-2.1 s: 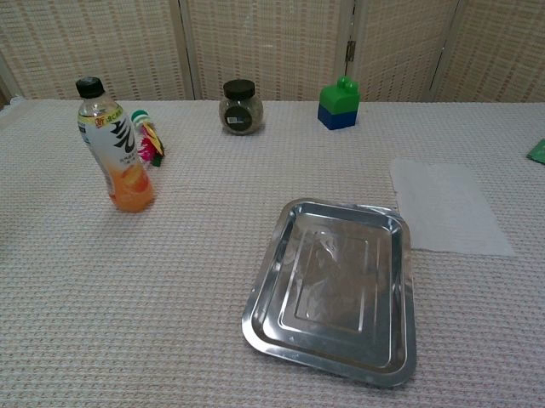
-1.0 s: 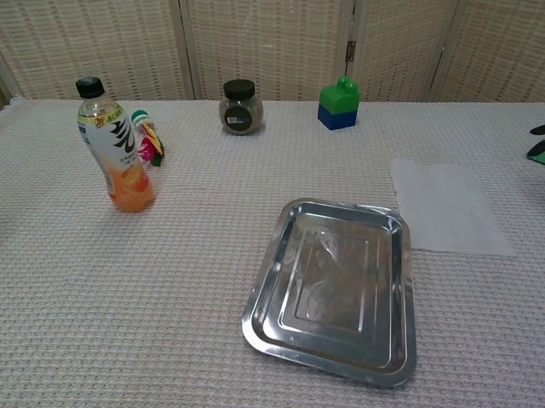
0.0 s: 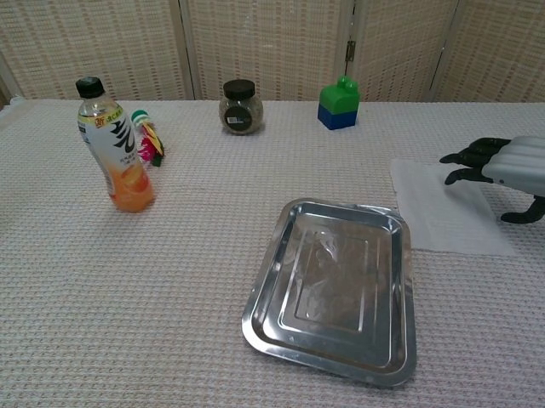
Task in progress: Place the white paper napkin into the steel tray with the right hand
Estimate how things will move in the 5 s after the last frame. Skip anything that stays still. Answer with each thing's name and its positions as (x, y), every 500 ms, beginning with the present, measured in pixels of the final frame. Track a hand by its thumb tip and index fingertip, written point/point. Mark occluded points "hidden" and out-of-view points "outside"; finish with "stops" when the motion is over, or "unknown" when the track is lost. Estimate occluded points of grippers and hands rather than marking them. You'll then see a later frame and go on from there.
white paper napkin: (445, 207) (445, 206) (452, 206) (470, 212) (469, 205) (463, 197) (455, 184) (451, 160) (427, 154) (383, 227) (368, 270)
right robot hand: (502, 218)/(445, 183) (494, 220)/(435, 193) (496, 217)/(442, 195) (512, 218)/(462, 201) (513, 217)/(507, 205) (508, 211)/(509, 199) (501, 196)/(512, 186) (499, 165)/(511, 154) (486, 160)/(498, 146) (446, 227)/(454, 213) (427, 258)/(434, 245)

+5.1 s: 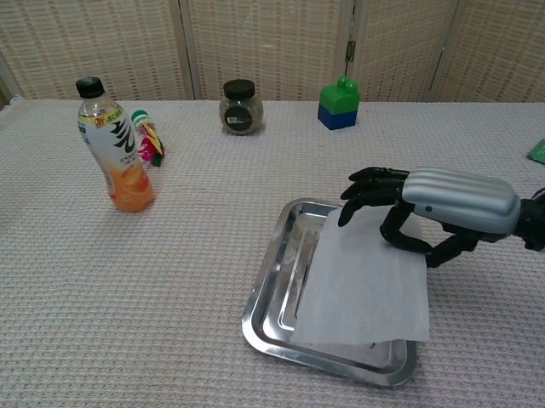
white paper napkin: (366, 277) (353, 281) (361, 279) (371, 287) (363, 292) (348, 277) (341, 278) (341, 284) (334, 287) stops
right robot hand: (425, 262)/(431, 250) (415, 268)/(421, 256) (422, 266)/(426, 256) (431, 271)/(320, 221) (427, 279)/(315, 234) (406, 259)/(301, 219) (398, 255)/(300, 217) (400, 260)/(308, 221) (400, 260)/(309, 215) (409, 252)/(318, 202) (481, 274)/(384, 228)

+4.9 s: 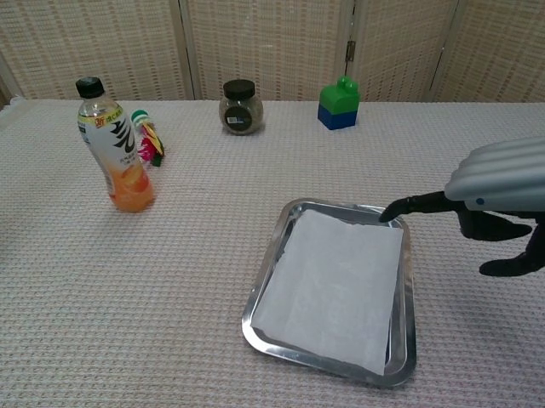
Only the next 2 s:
right robot hand: (479, 269)/(380, 220) (490, 292)/(399, 259) (474, 291)/(394, 265) (459, 284)/(384, 257) (464, 269)/(386, 238)

